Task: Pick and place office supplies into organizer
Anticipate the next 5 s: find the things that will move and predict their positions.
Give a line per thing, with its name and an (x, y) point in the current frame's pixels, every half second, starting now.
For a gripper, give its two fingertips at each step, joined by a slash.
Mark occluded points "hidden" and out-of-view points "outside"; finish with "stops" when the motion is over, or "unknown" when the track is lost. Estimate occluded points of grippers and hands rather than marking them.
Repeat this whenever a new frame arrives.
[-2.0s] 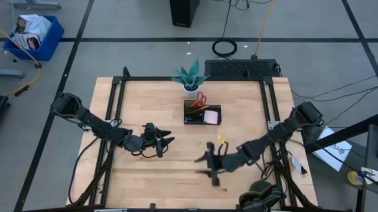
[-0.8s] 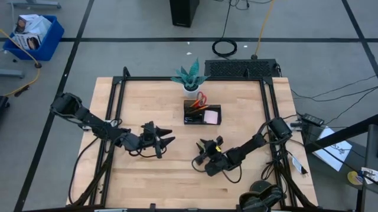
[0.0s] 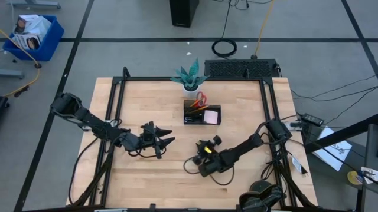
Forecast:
robot's right gripper: (199, 144)/(202, 142) (199, 144)/(200, 143) (199, 145)/(199, 145) (197, 144)/(197, 144) (196, 151)/(200, 146) (196, 150)/(201, 144) (199, 148)/(200, 147) (197, 147)/(198, 146) (195, 144)/(196, 143) (193, 138)/(194, 136) (190, 123)/(191, 122)

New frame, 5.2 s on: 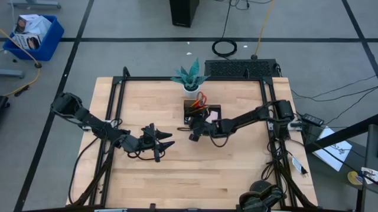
robot's left gripper: (173, 135)/(175, 142) (173, 135)/(175, 142) (173, 135)/(175, 142) (173, 135)/(175, 142) (173, 136)/(175, 143) (172, 146)/(173, 154) (164, 143)/(164, 151) (166, 132)/(166, 140) (163, 124)/(163, 131) (156, 121)/(156, 129) (151, 122)/(151, 129)
robot's right gripper: (190, 120)/(191, 118) (191, 120)/(191, 118) (191, 118)/(191, 116) (191, 120)/(192, 114) (187, 134)/(189, 128) (201, 166)/(201, 159) (216, 156)/(216, 149) (226, 140)/(226, 133) (229, 135)/(230, 128) (234, 132)/(235, 126) (237, 127)/(238, 120)

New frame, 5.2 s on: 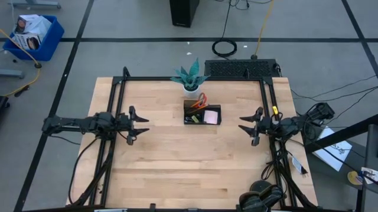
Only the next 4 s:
robot's right gripper: (238, 126)/(239, 120) (240, 119)/(242, 113) stops

